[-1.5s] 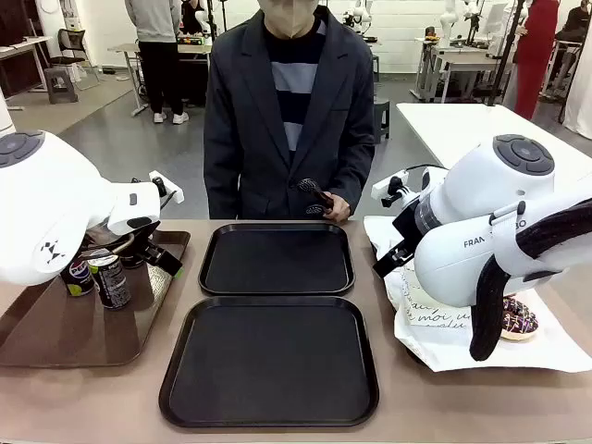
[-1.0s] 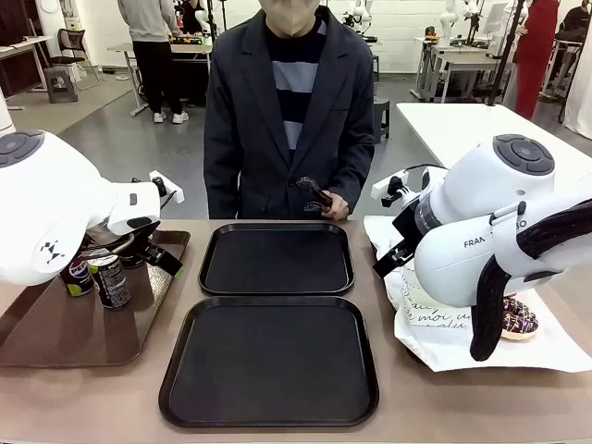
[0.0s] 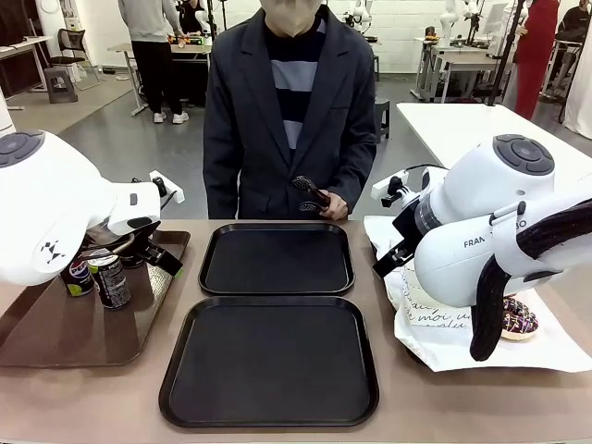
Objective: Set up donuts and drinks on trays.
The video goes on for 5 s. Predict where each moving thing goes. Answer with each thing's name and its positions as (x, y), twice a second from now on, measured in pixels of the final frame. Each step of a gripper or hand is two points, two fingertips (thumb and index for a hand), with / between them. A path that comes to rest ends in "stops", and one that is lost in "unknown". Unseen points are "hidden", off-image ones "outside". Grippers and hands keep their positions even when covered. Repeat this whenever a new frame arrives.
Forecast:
metal tongs: (314, 195) (320, 191) (327, 186) (334, 181) (339, 184) (381, 189) (437, 189) (493, 206) (509, 220) (505, 218) (486, 203)
chocolate donut: hidden hidden hidden (475, 251) (475, 251) (475, 251) (475, 251) (479, 250) (480, 250) (476, 245) (468, 222)
hand on the right: (319, 191)/(320, 214) (327, 189)/(327, 210) (335, 186)/(334, 206) (343, 183)/(340, 203) (350, 185)/(350, 204) (389, 184)/(392, 202) (444, 179)/(455, 193) (493, 189)/(515, 201) (516, 198)/(536, 212) (511, 200)/(527, 215) (483, 193)/(498, 203)
robot's left gripper: (178, 274)/(148, 254) (157, 262)/(129, 237) (76, 291)/(58, 261) (95, 279)/(78, 261) (10, 204)/(32, 233) outside outside outside outside (22, 186)/outside (71, 218)/(21, 209)
robot's right gripper: (410, 252)/(378, 273) (431, 238)/(399, 265) (484, 248)/(445, 282) (484, 244)/(441, 263) (566, 233)/(545, 206) outside outside outside stops

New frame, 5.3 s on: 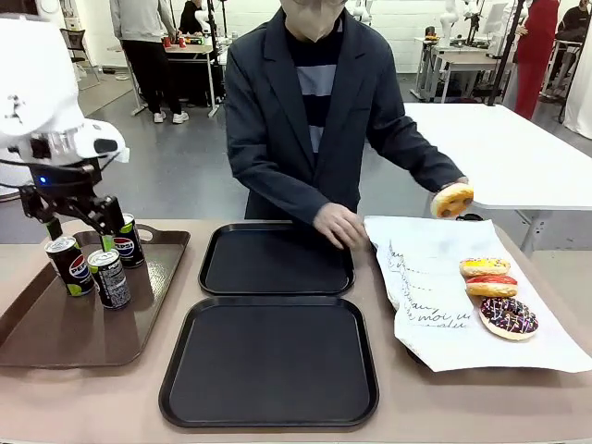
metal tongs: (455, 195) (435, 185) (396, 170) (335, 185) (325, 180) (339, 178) (357, 179) (353, 178) (336, 176) (320, 174) (331, 174)
chocolate donut: (452, 201) (436, 185) (385, 164) (298, 186) (277, 203) (295, 262) (325, 339) (335, 368) stops
paper donut holder: (416, 256) (413, 252) (326, 211) (285, 216) (280, 220) (297, 276) (323, 352) (334, 378) stops
black Pepsi can: (109, 279) (109, 279) (109, 279) (109, 279) (109, 279) (111, 279) (110, 273) (101, 262) (90, 248) (78, 235) (173, 267)
hand on the left: (363, 228)/(364, 241) (384, 234)/(390, 248) (306, 196)/(308, 209) (268, 196)/(264, 211) (260, 199)/(257, 216) (274, 249)/(270, 271) (298, 324)/(294, 353) outside outside outside outside
hand on the right: (450, 189)/(463, 196) (430, 182)/(441, 191) (395, 173)/(397, 188) (346, 179)/(348, 192) (337, 177)/(342, 195) (343, 180)/(343, 198) (350, 178)/(349, 196) (345, 176)/(346, 195) (334, 177)/(333, 197) (323, 177)/(320, 199) (336, 177)/(335, 199)
robot's left gripper: (101, 243)/(53, 232) (112, 253)/(65, 244) (114, 253)/(68, 243) (126, 266)/(80, 259) (126, 268)/(81, 265) (129, 270)/(94, 271) (116, 271)/(108, 271) (101, 241)/(71, 237) (65, 219)/(31, 212) (72, 224)/(39, 217) (179, 255)/(150, 243)

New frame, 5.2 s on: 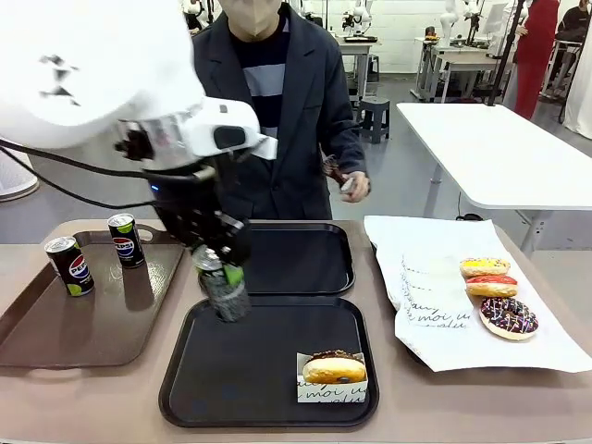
metal tongs: (338, 174) (432, 193) (495, 223) (513, 236) (502, 222) (478, 203) (437, 193) (416, 187) (403, 182) (354, 183) (333, 183)
yellow iced donut: (485, 268) (485, 268) (485, 268) (482, 266) (477, 249) (467, 215) (444, 187) (429, 175) (401, 170) (331, 174) (298, 194)
paper donut holder: (430, 272) (430, 272) (430, 272) (430, 272) (430, 272) (430, 272) (430, 272) (425, 265) (351, 236) (287, 216) (279, 223)
black Pepsi can: (222, 284) (243, 292) (232, 312) (226, 327) stops
hand on the left: outside outside outside outside outside outside (389, 236)/(399, 246) (401, 244)/(400, 256) (335, 219)/(332, 236) (271, 197)/(270, 214) (261, 203)/(261, 219)
hand on the right: (344, 177)/(344, 198) (441, 180)/(452, 198) (498, 203)/(519, 221) (512, 218)/(533, 234) (500, 209)/(517, 222) (474, 196)/(488, 206) (432, 192)/(435, 203) (410, 190)/(408, 202) (397, 188)/(393, 202) (360, 184)/(358, 199) (344, 182)/(344, 197)
robot's left gripper: (228, 276)/(200, 262) (262, 293)/(235, 278) (247, 310)/(222, 294) (239, 327)/(216, 311) (244, 326)/(213, 306) (247, 297)/(205, 275) (233, 273)/(187, 250) (234, 275)/(189, 252) (180, 248)/(137, 234) (84, 219)/(37, 213) (69, 212)/(16, 206)

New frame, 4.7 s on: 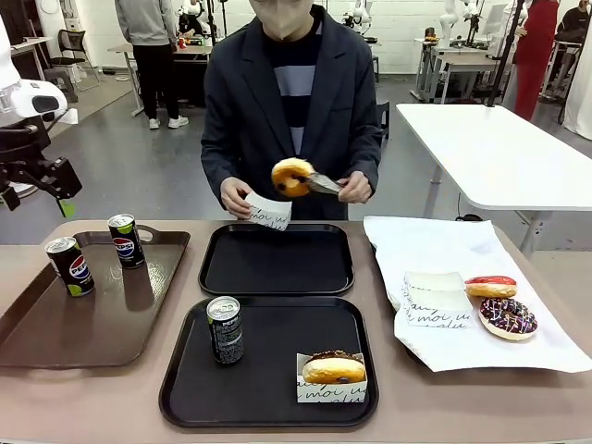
metal tongs: (326, 185) (338, 182) (351, 179) (359, 177) (347, 178) (335, 179) (336, 179) (360, 184) (477, 209) (488, 232) (499, 254)
yellow iced donut: (293, 178) (300, 205) (308, 232) (314, 254) (315, 257) stops
paper donut holder: (268, 212) (285, 231) (303, 250) (316, 266) stops
black Pepsi can: (70, 266) (70, 266) (70, 266) (70, 266) (70, 266) (70, 266) (70, 265) (61, 259) (18, 229) (24, 226) (31, 223)
hand on the left: (252, 191)/(251, 207) (267, 211)/(268, 226) (283, 230)/(286, 245) (295, 246)/(300, 260) outside outside outside outside outside outside (257, 182)/(253, 193)
hand on the right: (339, 182)/(339, 197) (347, 182)/(346, 197) (354, 181)/(353, 198) (357, 181)/(356, 198) (346, 182)/(344, 200) (334, 184)/(332, 203) (338, 183)/(335, 201) (362, 185)/(363, 202) (467, 199)/(492, 217) (480, 221)/(503, 235) (493, 242)/(513, 253)
robot's left gripper: (71, 216)/(22, 211) (68, 213)/(16, 206) (69, 219)/(20, 217) (81, 234)/(36, 237) (82, 251)/(38, 253) (79, 262)/(59, 262) (80, 263)/(57, 263) (79, 259)/(54, 259) (32, 227)/(3, 225) (18, 220)/outside (34, 217)/(5, 215)

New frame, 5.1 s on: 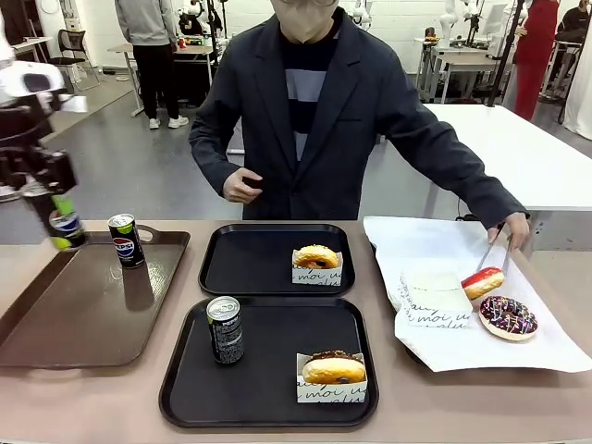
metal tongs: (497, 249) (489, 233) (469, 196) (441, 183) (390, 178) (322, 182) (321, 182) (346, 166) (360, 163) (361, 163) (348, 164)
red iced donut: (482, 283) (476, 269) (469, 212) (438, 189) (374, 178) (279, 183) (273, 193) (287, 217) (317, 296) (321, 312) (318, 312)
paper donut holder: (430, 290) (428, 290) (428, 290) (377, 229) (320, 198) (269, 209) (273, 208) (287, 231) (314, 308) (321, 324) (321, 324)
black Pepsi can: (56, 217) (160, 214) (95, 253) (59, 257) (58, 253) (112, 239) (160, 239) (110, 264) (38, 281) (53, 281) (61, 277)
hand on the left: (261, 179)/(260, 191) (317, 200)/(322, 211) (399, 257)/(407, 271) (350, 208)/(354, 223) (298, 183)/(297, 199) (252, 192)/(248, 209) (253, 192)/(251, 207) (265, 213)/(264, 230) (292, 284)/(288, 309) (277, 256)/(273, 275) outside
hand on the right: (490, 239)/(512, 249) (482, 222)/(503, 231) (458, 190)/(477, 199) (432, 176)/(445, 190) (391, 171)/(397, 187) (339, 179)/(337, 192) (337, 177)/(335, 189) (358, 168)/(357, 183) (361, 172)/(355, 190) (360, 174)/(354, 191) (349, 179)/(342, 195)
robot's left gripper: (52, 214)/(24, 211) (166, 209)/(142, 203) (110, 247)/(92, 240) (42, 253)/(24, 248) (42, 254)/(24, 249) (108, 237)/(92, 229) (179, 233)/(163, 228) (102, 261)/(92, 258) (32, 275)/(28, 270) (50, 274)/(46, 270) (50, 274)/(46, 270)

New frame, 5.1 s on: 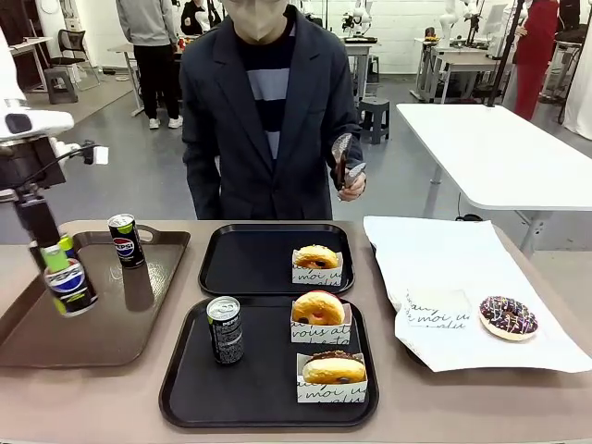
metal tongs: (346, 165) (345, 168) (385, 189) (451, 222) (489, 268) (493, 277) (454, 241) (415, 204) (387, 179) (383, 176) (381, 170)
chocolate sprinkle donut: (509, 318) (509, 318) (509, 318) (509, 318) (509, 320) (509, 321) (472, 267) (436, 214) (408, 177) (405, 171) (404, 162)
paper donut holder: (439, 309) (439, 309) (439, 309) (439, 309) (439, 309) (439, 309) (439, 309) (439, 309) (439, 309) (439, 309) (418, 227)
black Pepsi can: (65, 275) (175, 242) (221, 229) (225, 230) (236, 237) (255, 246) (255, 249) stops
hand on the left: outside outside outside outside outside outside outside outside (376, 196)/(381, 211) (421, 290)/(428, 313) (404, 215)/(413, 228)
hand on the right: (347, 179)/(339, 195) (343, 177)/(338, 195) (374, 187)/(378, 203) (429, 205)/(445, 218) (459, 237)/(484, 246) (466, 252)/(484, 262) (429, 225)/(442, 236) (392, 198)/(401, 211) (368, 177)/(376, 191) (366, 174)/(372, 190) (364, 171)/(372, 184)
robot's left gripper: (55, 272)/(51, 267) (181, 230)/(169, 217) (233, 237)/(219, 226) (233, 232)/(218, 220) (242, 237)/(228, 226) (262, 247)/(248, 236) (264, 255)/(242, 237) (264, 237)/(242, 219) (228, 218)/(203, 196) (194, 224)/(167, 205) (198, 227)/(170, 207)

